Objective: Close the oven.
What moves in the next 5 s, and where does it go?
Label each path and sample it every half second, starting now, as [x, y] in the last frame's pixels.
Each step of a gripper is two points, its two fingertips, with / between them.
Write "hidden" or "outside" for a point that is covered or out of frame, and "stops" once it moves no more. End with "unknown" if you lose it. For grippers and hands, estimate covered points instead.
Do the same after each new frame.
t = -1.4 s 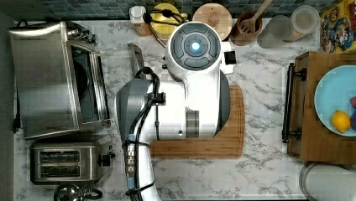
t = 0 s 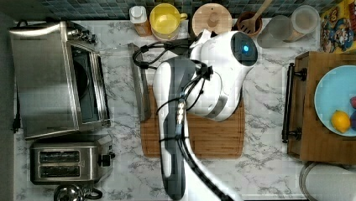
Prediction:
glass toaster oven door: [125, 85] [125, 85] [125, 85] [125, 85] [125, 85] [125, 85] [125, 85] [125, 85] [124, 85] [119, 84] [104, 85]
gripper: [168, 75]/[164, 76] [170, 83]/[167, 83] [159, 81]/[155, 82] [149, 76]/[146, 76] [154, 73]/[150, 73] [150, 84]/[147, 85] [149, 83]/[145, 84] [149, 84]/[145, 84] [149, 85]/[145, 85] [141, 84]/[137, 84] [113, 81]/[108, 83]

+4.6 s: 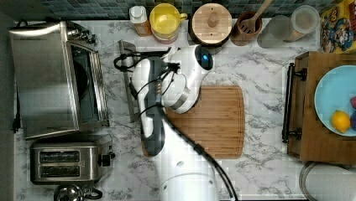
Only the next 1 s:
glass toaster oven door: [118, 84] [100, 86] [87, 88]
gripper: [138, 83]/[134, 84] [104, 82]/[99, 85] [52, 94]/[47, 97]

